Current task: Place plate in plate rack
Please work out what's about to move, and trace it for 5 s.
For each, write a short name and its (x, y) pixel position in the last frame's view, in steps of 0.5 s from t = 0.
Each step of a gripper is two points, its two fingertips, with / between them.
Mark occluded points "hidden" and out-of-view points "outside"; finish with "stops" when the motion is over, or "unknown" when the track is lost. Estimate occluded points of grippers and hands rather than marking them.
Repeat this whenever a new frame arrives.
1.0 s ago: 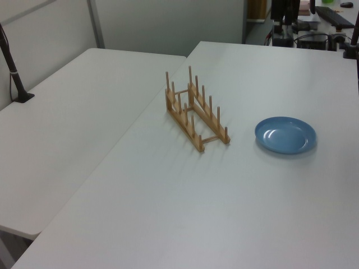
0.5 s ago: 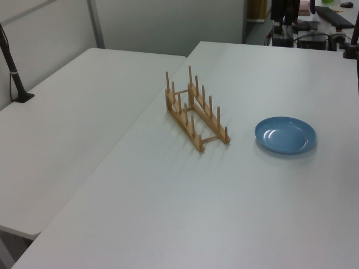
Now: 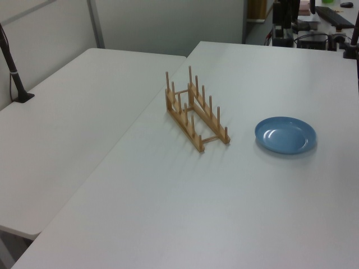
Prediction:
blue plate: (286, 136) (286, 136) (286, 136) (286, 136) (283, 136) (280, 127) (257, 94) (216, 66) (196, 50) (191, 56) (190, 68)
gripper: (287, 29)/(279, 37) (284, 59)/(287, 68) (282, 89)/(287, 99) (275, 111)/(279, 119) (275, 120)/(277, 123) (273, 111)/(274, 111) (260, 72)/(260, 72) (220, 43)/(220, 44) (213, 29)/(212, 29) (209, 35)/(208, 36) (209, 49)/(208, 49)

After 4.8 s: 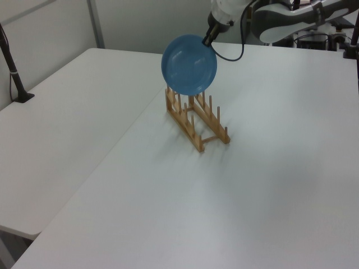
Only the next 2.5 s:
blue plate: (189, 65) (190, 71) (196, 82) (197, 91) stops
gripper: (207, 43)/(207, 44) (208, 51)/(208, 52) (208, 46)/(204, 54) (211, 39)/(201, 56) (225, 38)/(212, 52) (268, 33)/(257, 43)

